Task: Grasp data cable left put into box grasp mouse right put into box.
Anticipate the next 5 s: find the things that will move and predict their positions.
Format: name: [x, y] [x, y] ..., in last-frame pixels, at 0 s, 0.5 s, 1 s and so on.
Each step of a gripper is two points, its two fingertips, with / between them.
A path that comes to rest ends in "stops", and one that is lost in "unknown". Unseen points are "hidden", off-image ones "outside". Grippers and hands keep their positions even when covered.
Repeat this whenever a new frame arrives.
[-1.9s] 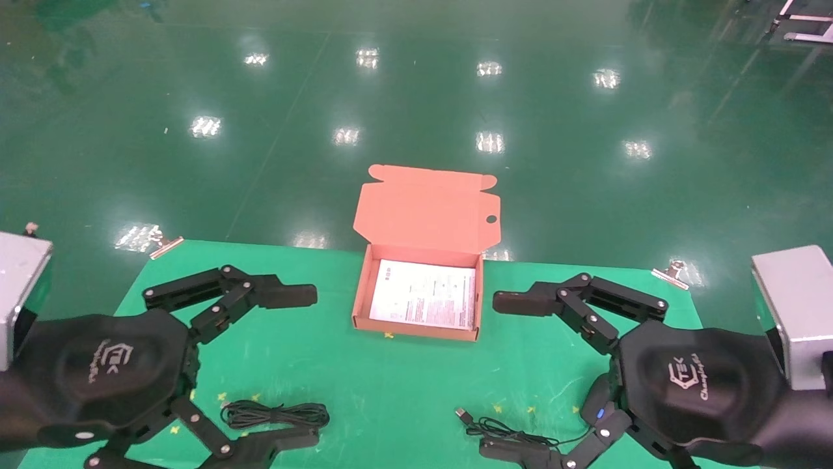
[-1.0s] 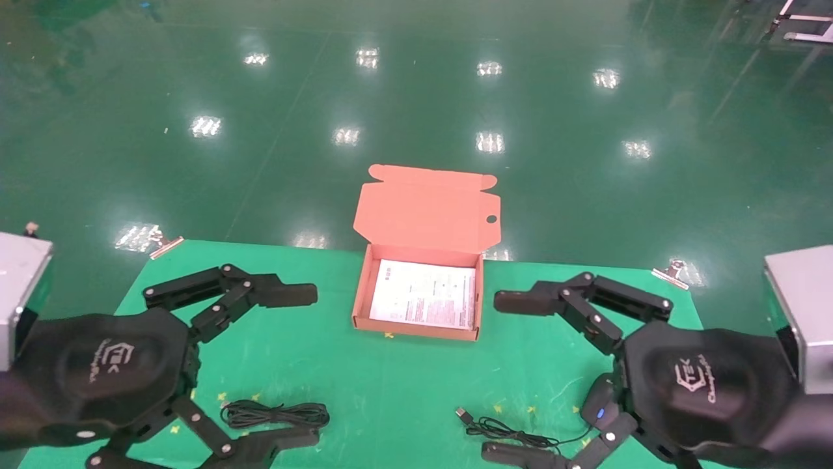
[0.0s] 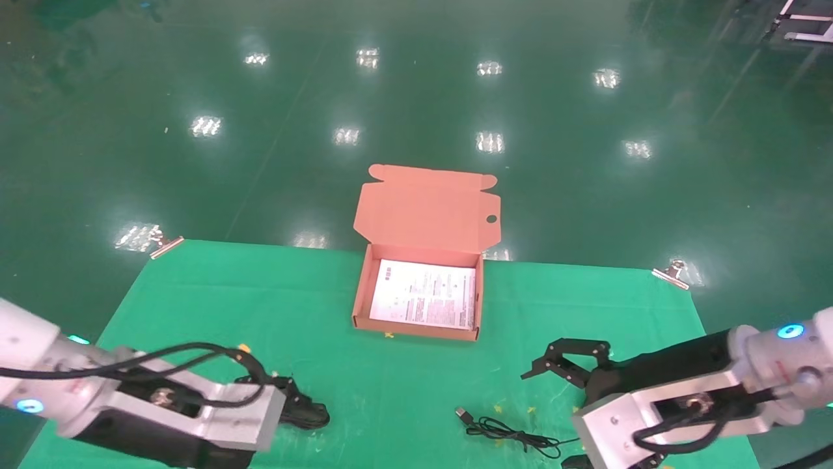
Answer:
coiled black data cable: [275, 414] [275, 414] [275, 414] [275, 414] [275, 414] [275, 415] [276, 416] [267, 344] [262, 268] [272, 174] [260, 143]
black wired mouse: hidden hidden hidden [603, 401] [603, 401] [603, 401] [603, 401] [570, 347] [534, 289] [482, 218] [447, 215]
robot's left gripper: outside/[322, 426] [272, 465]/[293, 404] [271, 445]/[286, 391] [270, 452]/[279, 399] [269, 448]/[276, 398] [272, 443]/[278, 405] [276, 433]/[279, 416] [276, 415]/[277, 408] [283, 256]/[283, 250] [288, 150]/[288, 143] [226, 170]/[225, 163]
robot's right gripper: [559, 464]/[528, 394] [566, 453]/[538, 395] [560, 459]/[537, 404] [549, 464]/[530, 411] [544, 463]/[527, 411] [541, 455]/[528, 418] [536, 445]/[530, 429] [540, 407]/[538, 402] [509, 215]/[509, 212] [444, 121]/[443, 118] [426, 165]/[426, 162]

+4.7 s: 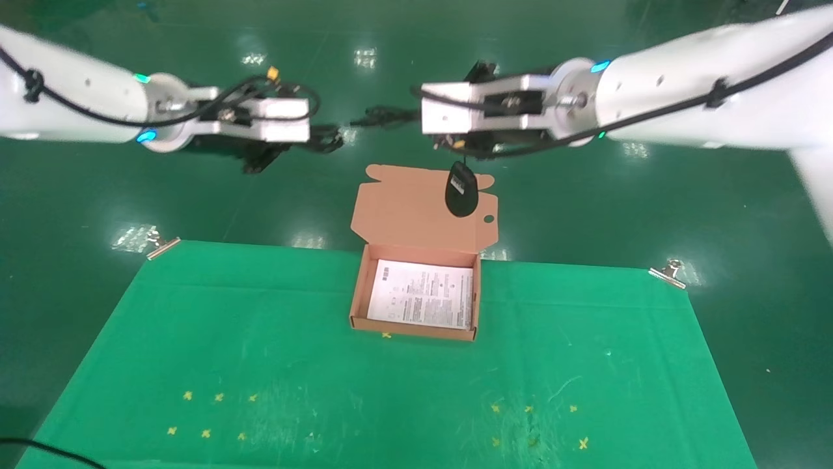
coiled black data cable: [276, 137] [249, 146] [222, 156] [206, 162] [207, 164] [284, 206] [375, 249] [407, 264] [410, 276] [411, 297] [411, 297]
black wired mouse: [461, 189] [438, 232] [415, 276] [403, 304] [408, 309] stops
robot's left gripper: [269, 155]/[268, 148] [208, 173]/[208, 166] [205, 175]/[205, 168] [205, 175]/[204, 168] [212, 180]/[212, 174] [299, 220]/[299, 214] [383, 257]/[384, 251] [403, 266]/[404, 260] [403, 266]/[404, 258] [384, 210]/[384, 185] [384, 256]/[373, 212]
robot's right gripper: [437, 130]/[436, 126] [417, 192]/[416, 189] [389, 242]/[389, 239] [399, 275]/[400, 272] [418, 284]/[418, 280] [445, 273]/[448, 259] [531, 261]/[538, 226] [557, 269]/[568, 221] [558, 271]/[570, 220] [562, 238]/[571, 185] [542, 295]/[554, 242]

